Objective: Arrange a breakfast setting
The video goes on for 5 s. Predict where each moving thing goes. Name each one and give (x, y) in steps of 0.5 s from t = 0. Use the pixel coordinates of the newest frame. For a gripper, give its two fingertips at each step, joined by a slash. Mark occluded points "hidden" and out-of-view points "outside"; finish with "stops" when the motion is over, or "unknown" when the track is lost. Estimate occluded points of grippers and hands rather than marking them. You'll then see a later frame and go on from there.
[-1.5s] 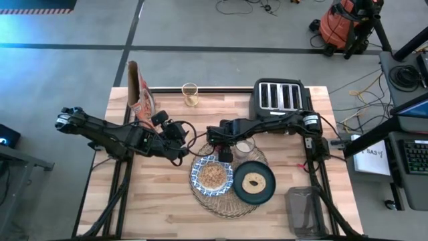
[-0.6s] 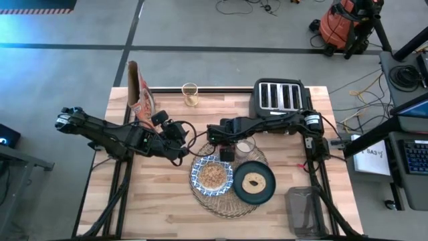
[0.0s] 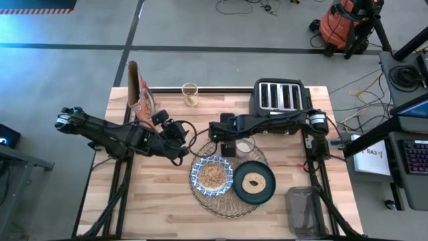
iridescent metal spoon: (191, 96) hidden hidden hidden hidden hidden hidden hidden hidden (197, 89) (198, 92)
robot's left gripper: (184, 122)/(188, 129) (182, 110)/(186, 117) (191, 103)/(192, 108) (192, 96)/(193, 101) (192, 94)/(192, 99) (193, 93)/(194, 98) (193, 94)/(193, 95) (192, 95)/(192, 95) (198, 86)/(198, 86) (198, 82)/(198, 82) (201, 83)/(201, 83)
robot's right gripper: (220, 143)/(220, 130) (226, 128)/(228, 113) (240, 118)/(245, 105) (254, 119)/(259, 106) (257, 119)/(262, 107) (257, 119)/(263, 107) (257, 119)/(263, 107) (257, 119)/(262, 107) (257, 119)/(262, 108) (257, 119)/(262, 108) (261, 120)/(265, 109)

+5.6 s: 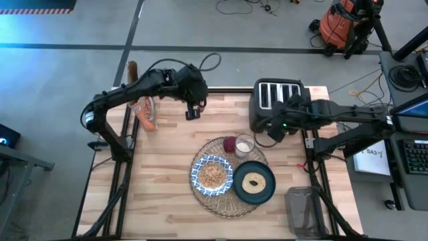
iridescent metal spoon: (201, 106) (197, 119) hidden hidden hidden hidden (181, 163) (181, 167) (182, 171) (182, 174) (182, 176)
robot's left gripper: (202, 100)/(202, 100) (196, 123)/(196, 123) (186, 138)/(186, 138) (177, 146)/(177, 146) (181, 155)/(181, 155) (180, 163)/(180, 163) (178, 170)/(178, 170) (178, 174)/(178, 174) (180, 183)/(180, 183) (180, 188)/(179, 188) (183, 188)/(180, 190)
robot's right gripper: (270, 120)/(276, 111) (271, 130)/(276, 121) (272, 133)/(277, 125) stops

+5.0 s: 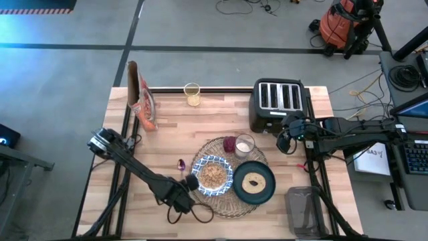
iridescent metal spoon: (182, 176) (182, 177) (182, 177) hidden hidden hidden hidden hidden hidden (191, 171) (191, 173)
robot's left gripper: (184, 188)/(180, 190) (178, 182)/(177, 187) (177, 178)/(178, 181) (180, 173)/(185, 177) (180, 173)/(185, 175) (181, 174)/(184, 175) (182, 174)/(184, 175) (184, 175)/(184, 175) (188, 173)/(188, 173) (193, 169)/(193, 169) (193, 171)/(194, 171)

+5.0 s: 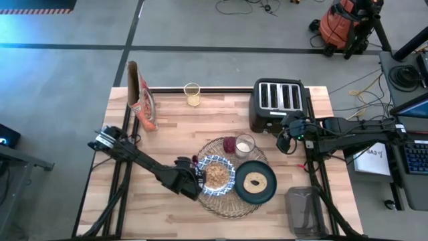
robot's left gripper: (193, 171)/(194, 171) (192, 169)/(193, 170) (182, 163)/(185, 164) (185, 152)/(187, 154) (198, 145)/(199, 147) (195, 140)/(195, 142) (188, 141)/(188, 143) (188, 141)/(188, 143) (184, 141)/(184, 144) (178, 146)/(178, 149) (175, 146)/(174, 149)

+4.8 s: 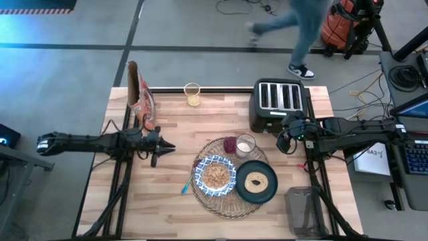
robot's right gripper: (272, 133)/(277, 125) (272, 133)/(277, 125) (272, 133)/(277, 125) (272, 133)/(277, 125) (272, 133)/(277, 125) (274, 122)/(278, 112) (282, 135)/(282, 123) (277, 139)/(278, 127) stops

